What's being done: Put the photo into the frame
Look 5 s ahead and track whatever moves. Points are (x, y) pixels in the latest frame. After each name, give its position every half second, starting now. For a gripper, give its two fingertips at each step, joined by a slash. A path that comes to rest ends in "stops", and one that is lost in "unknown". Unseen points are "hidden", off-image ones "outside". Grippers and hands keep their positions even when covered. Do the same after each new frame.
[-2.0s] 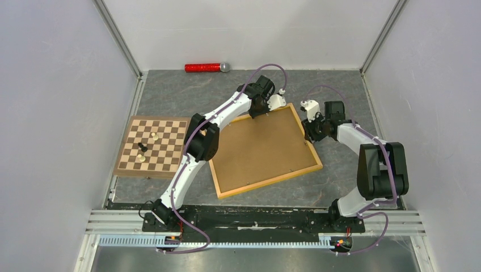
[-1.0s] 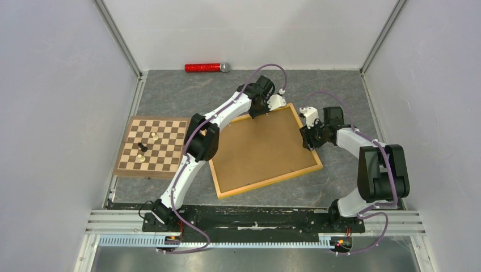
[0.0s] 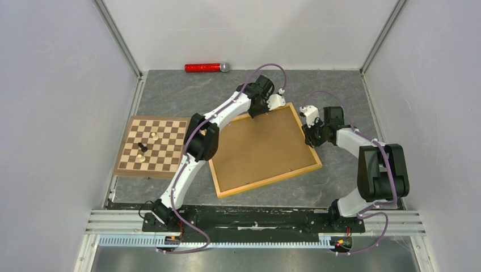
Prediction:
yellow wooden picture frame: (259, 144) (259, 144) (259, 143) (259, 143) (261, 144) (268, 144) (276, 144) (281, 144) stops
robot's left gripper: (255, 114)/(255, 114) (254, 114)/(254, 114) (255, 113)/(255, 113) (256, 113)/(256, 113) (259, 114)/(259, 114) (261, 113)/(262, 114) (262, 106)/(266, 118) (237, 105)/(249, 115) (223, 123)/(236, 130) stops
robot's right gripper: (305, 142)/(309, 139) (304, 140)/(307, 138) (300, 141)/(307, 136) (300, 130)/(308, 126) (300, 130)/(306, 128) (307, 128)/(309, 127) (319, 129)/(322, 129) (330, 134)/(332, 135) stops

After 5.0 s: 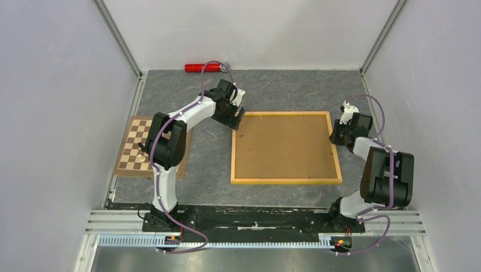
robot's left gripper: (223, 122)/(237, 129) (227, 121)/(240, 127) (232, 127)/(245, 134) (231, 131)/(243, 137) (232, 131)/(243, 136) (233, 130)/(242, 134) (233, 130)/(240, 132) (234, 130)/(238, 132) (234, 131)/(239, 133) (234, 132)/(241, 135) (234, 131)/(243, 136)

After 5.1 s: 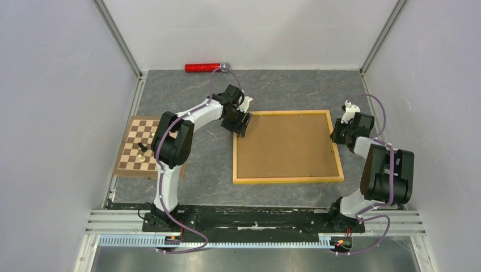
yellow wooden picture frame: (284, 144) (283, 142) (282, 140) (279, 135) (276, 130) stops
robot's left gripper: (234, 131)/(244, 136) (232, 126)/(245, 132) (240, 124)/(252, 135) (264, 140)/(271, 154) (272, 151)/(276, 166) (272, 150)/(276, 166) (271, 151)/(274, 167) (272, 151)/(274, 166) (271, 154)/(273, 168) stops
robot's right gripper: (331, 135)/(333, 135) (330, 135)/(333, 135) (328, 130)/(330, 130) (325, 125)/(328, 125) (322, 120)/(324, 121) (316, 119)/(326, 122) (322, 109)/(339, 109) (325, 126)/(343, 124) stops

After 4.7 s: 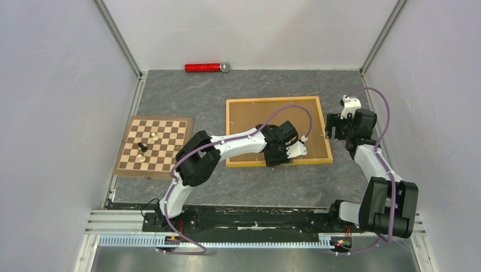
yellow wooden picture frame: (276, 129) (275, 129) (275, 129) (273, 126) (272, 124) (272, 125) (272, 125) (272, 125) (274, 122) (275, 116) (275, 114)
robot's left gripper: (271, 155)/(273, 166) (272, 161)/(273, 164) (271, 162)/(271, 162) (273, 156)/(273, 156) (273, 154)/(273, 154) (274, 153)/(274, 153) (274, 154)/(274, 154) (274, 152)/(274, 152) (273, 128)/(277, 142) (249, 96)/(257, 114) (243, 90)/(251, 112)
robot's right gripper: (326, 128)/(344, 127) (326, 128)/(345, 127) (324, 130)/(345, 123) (321, 143)/(336, 127) (319, 155)/(328, 136) (316, 161)/(321, 143) (314, 153)/(318, 141) (315, 148)/(317, 141) (316, 147)/(318, 140) (317, 131)/(319, 124) (316, 127)/(319, 120)

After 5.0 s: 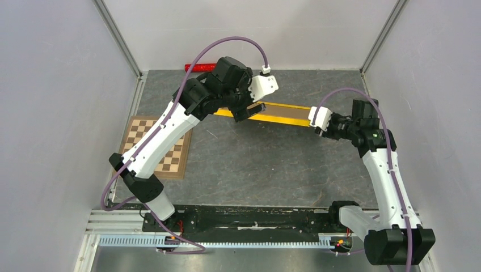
robot's left gripper: (243, 90)/(251, 112) (243, 85)/(251, 108) (247, 84)/(252, 108) (232, 83)/(238, 106) (203, 68)/(214, 90) (205, 78)/(213, 95) (219, 81)/(223, 97) (237, 84)/(238, 101) (239, 82)/(240, 93) (237, 85)/(238, 91) (229, 92)/(231, 98)
robot's right gripper: (316, 127)/(319, 120) (315, 124)/(318, 118) (315, 126)/(317, 120) (315, 126)/(317, 121) (317, 123)/(319, 118) (320, 122)/(322, 117) (320, 121)/(323, 116) (320, 119)/(323, 114) (320, 118)/(323, 113) (321, 115)/(324, 110) (319, 112)/(323, 106)

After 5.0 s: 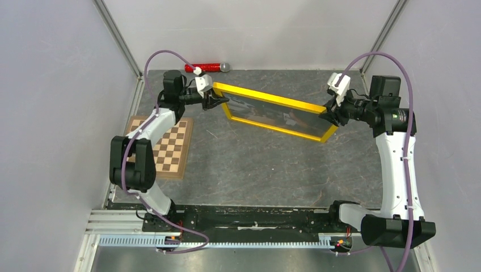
robot's left gripper: (228, 95)/(229, 100) (223, 106)/(224, 112) (221, 115)/(222, 120) (221, 115)/(222, 121) (221, 116)/(222, 121) (225, 122)/(226, 127) (225, 123)/(226, 128) (226, 124)/(227, 127) (225, 126)/(227, 128) (223, 129)/(224, 130) (224, 137)/(226, 137)
robot's right gripper: (319, 112)/(323, 106) (317, 116)/(322, 108) (319, 110)/(324, 101) (320, 100)/(326, 90) (320, 96)/(326, 86) (323, 91)/(339, 75) (328, 87)/(347, 72) (325, 84)/(345, 69) (315, 94)/(332, 80) (309, 103)/(325, 90) (307, 109)/(323, 97)

